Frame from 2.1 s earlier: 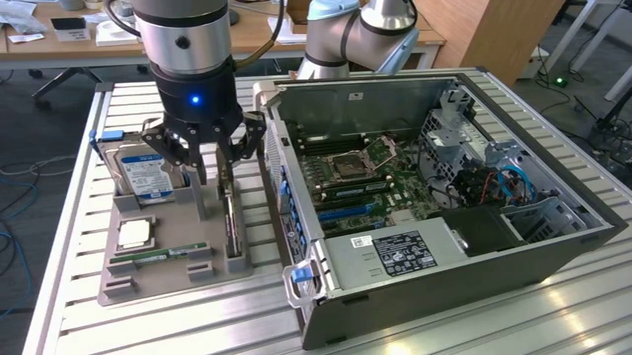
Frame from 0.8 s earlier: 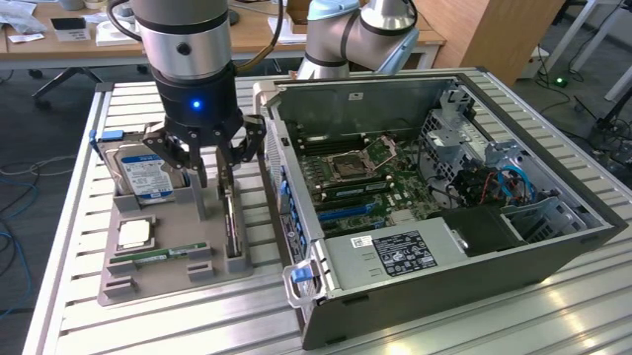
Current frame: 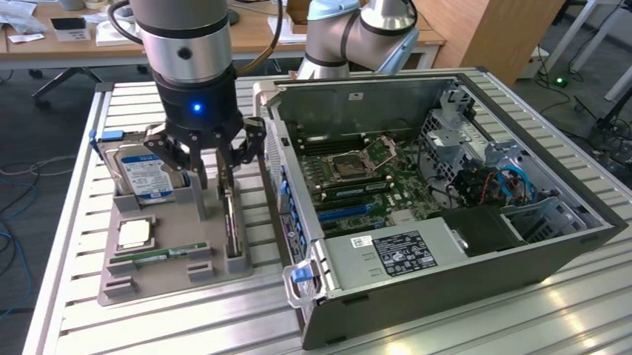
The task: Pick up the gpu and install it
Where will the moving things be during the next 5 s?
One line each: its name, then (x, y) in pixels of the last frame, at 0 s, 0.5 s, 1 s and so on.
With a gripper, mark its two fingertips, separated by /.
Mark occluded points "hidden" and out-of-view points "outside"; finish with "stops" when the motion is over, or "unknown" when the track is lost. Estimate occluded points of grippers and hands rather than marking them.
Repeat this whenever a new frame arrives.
gripper: (231, 184)/(207, 186) (231, 185)/(208, 187) (232, 186)/(208, 189) (232, 188)/(208, 191) (232, 189)/(208, 191) (234, 188)/(211, 191) (235, 188)/(212, 191) (236, 189)/(212, 192) (236, 192)/(213, 194) stops

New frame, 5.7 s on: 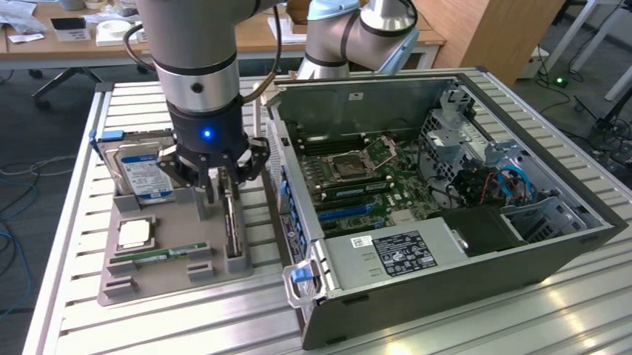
gripper: (237, 197)/(214, 200) (237, 199)/(214, 201) (237, 199)/(214, 202) (237, 200)/(214, 202) (237, 201)/(215, 204) (239, 201)/(217, 204) (239, 202)/(217, 205) (240, 205)/(218, 207) stops

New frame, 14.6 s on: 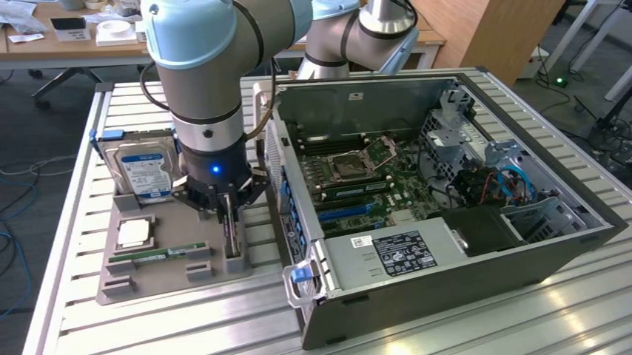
graphics card (GPU): (228, 213) (228, 213) (228, 213) (228, 212) (228, 212) (228, 211) (228, 208) (227, 204) (225, 200) (224, 194) (223, 187)
gripper: (235, 218)/(224, 220) (235, 218)/(224, 220) (235, 218)/(224, 220) (235, 217)/(224, 218) (235, 217)/(224, 218) (235, 216)/(224, 218) (235, 213)/(224, 215) (234, 209)/(223, 211) (234, 204)/(222, 206) (233, 198)/(221, 200) (232, 191)/(220, 192)

